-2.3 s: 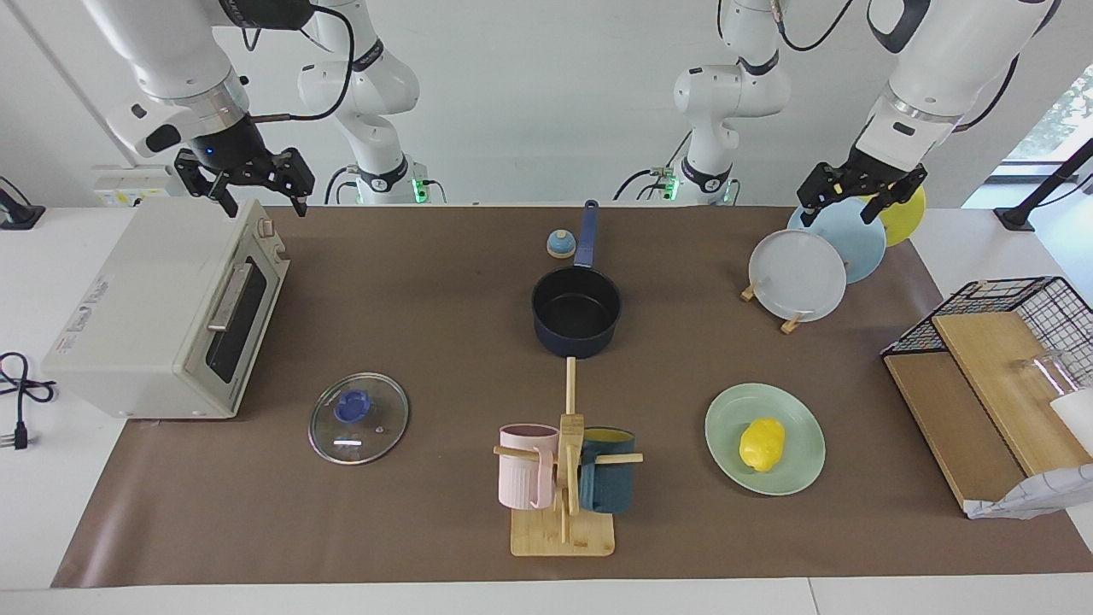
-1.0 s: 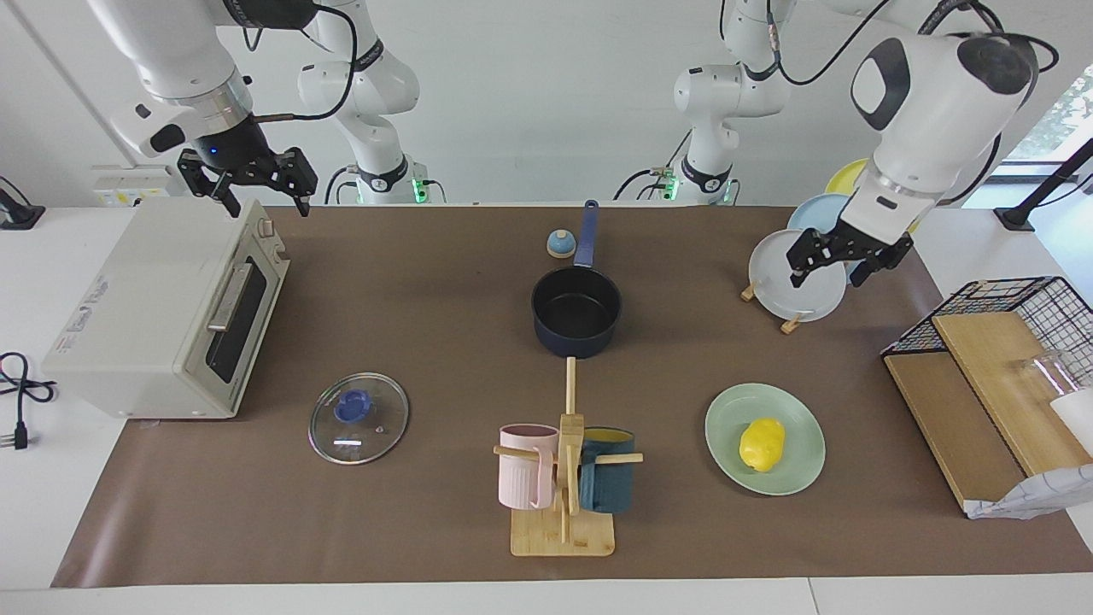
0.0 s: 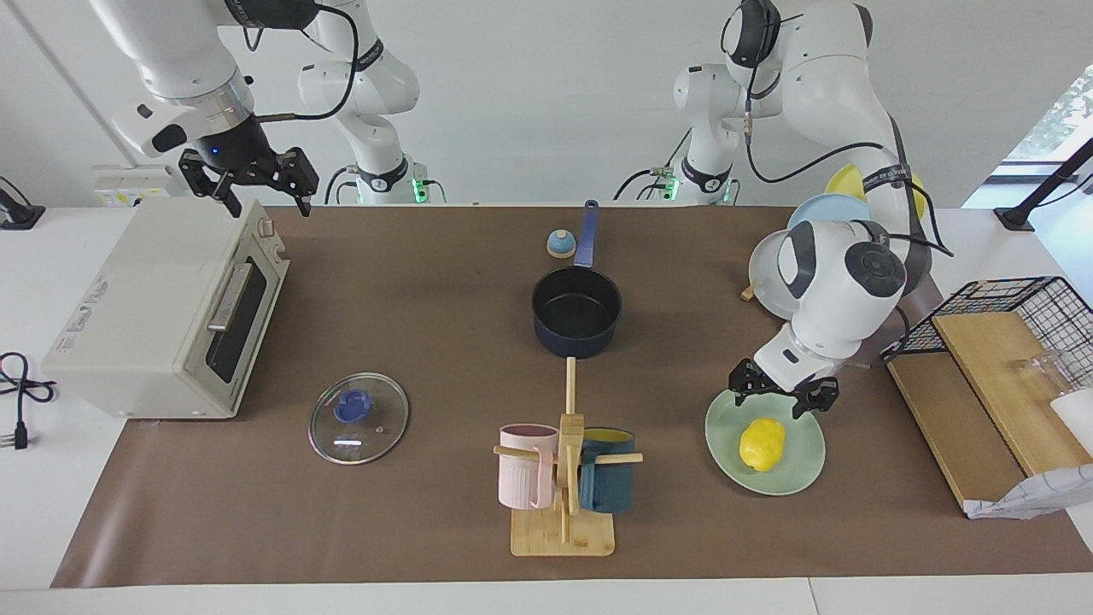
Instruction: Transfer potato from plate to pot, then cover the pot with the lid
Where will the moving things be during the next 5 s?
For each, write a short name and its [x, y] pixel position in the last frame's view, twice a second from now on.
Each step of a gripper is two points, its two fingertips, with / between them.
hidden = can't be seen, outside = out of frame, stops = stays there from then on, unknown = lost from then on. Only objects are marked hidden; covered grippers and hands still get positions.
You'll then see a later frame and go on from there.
yellow potato: [762, 444] [762, 445] [761, 447] [761, 449] [766, 449] [750, 349] [633, 291] [606, 299] [588, 307] [582, 310] [577, 308]
glass lid with blue knob: [359, 419] [359, 419] [359, 419] [359, 419] [359, 419] [359, 419] [359, 419] [359, 419] [359, 417] [359, 397] [356, 367]
robot's left gripper: [741, 414]/[794, 425] [747, 436]/[801, 449] [739, 437]/[791, 450] [740, 440]/[788, 452] [747, 444]/[783, 450] [733, 348]/[770, 347] [611, 294]/[645, 291] [579, 300]/[609, 296] [566, 315]/[595, 312] stops
robot's right gripper: [240, 213]/[304, 212] [260, 254]/[324, 251] [316, 343]/[373, 337] [332, 374]/[385, 363] [322, 401]/[375, 388] [327, 413]/[378, 399] [330, 418]/[378, 403] [333, 419]/[375, 405] [337, 419]/[372, 408] [339, 393]/[375, 379] [337, 366]/[374, 354]

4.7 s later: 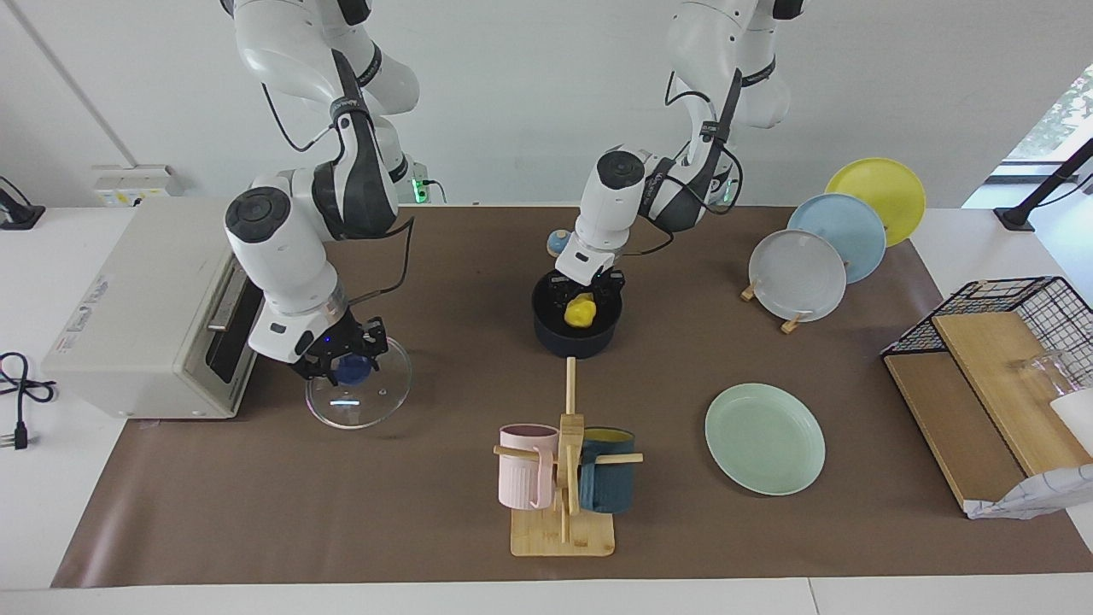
glass lid with blue knob: [359, 381] [359, 358] [366, 338] [375, 335] [484, 304] [559, 276] [576, 279] [578, 293] stops
robot's left gripper: [562, 314]/[591, 311] [557, 310]/[587, 307] [554, 309]/[596, 306] [611, 287]/[658, 283] [749, 240]/[802, 238] [808, 211]/[866, 209] [802, 215]/[859, 213] [803, 220]/[861, 219] [793, 220]/[851, 219] stops
robot's right gripper: [334, 372]/[371, 359] [341, 355]/[378, 343] [347, 335]/[385, 325] [360, 331]/[398, 323] [462, 296]/[498, 293] [553, 261]/[588, 261] [564, 273]/[598, 273] [565, 284]/[598, 283] stops

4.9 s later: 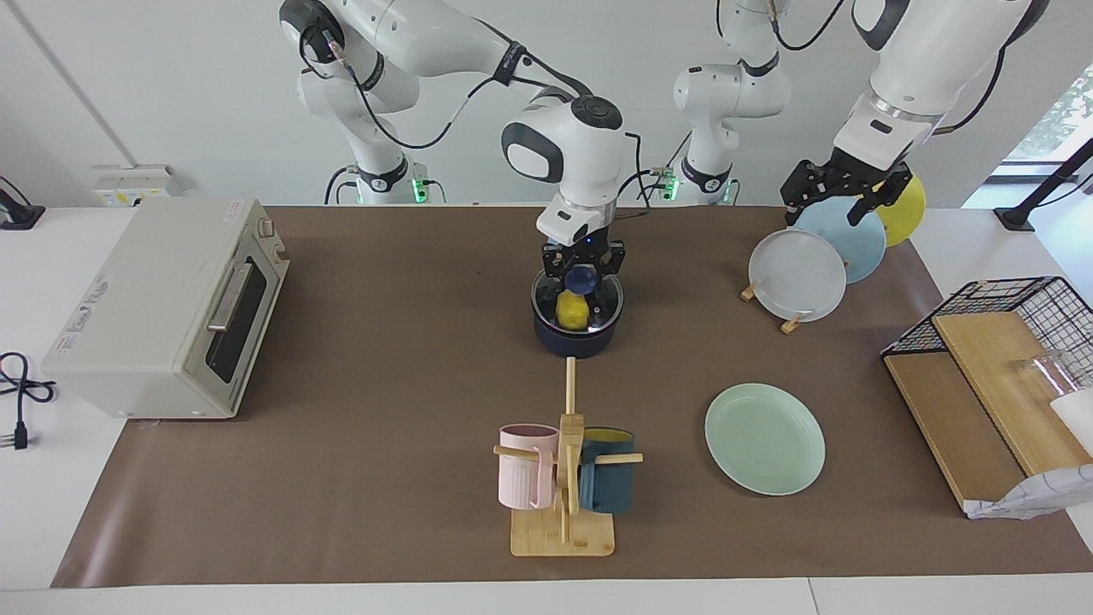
robot's right gripper: [564, 290]/[596, 289] [562, 292]/[594, 291] [564, 294]/[596, 292] [558, 294]/[600, 292] [514, 294]/[565, 293] [367, 275]/[428, 273] [289, 241]/[352, 243] [248, 215]/[312, 220] [232, 237]/[299, 238] [237, 240]/[302, 242] [222, 244]/[285, 247]

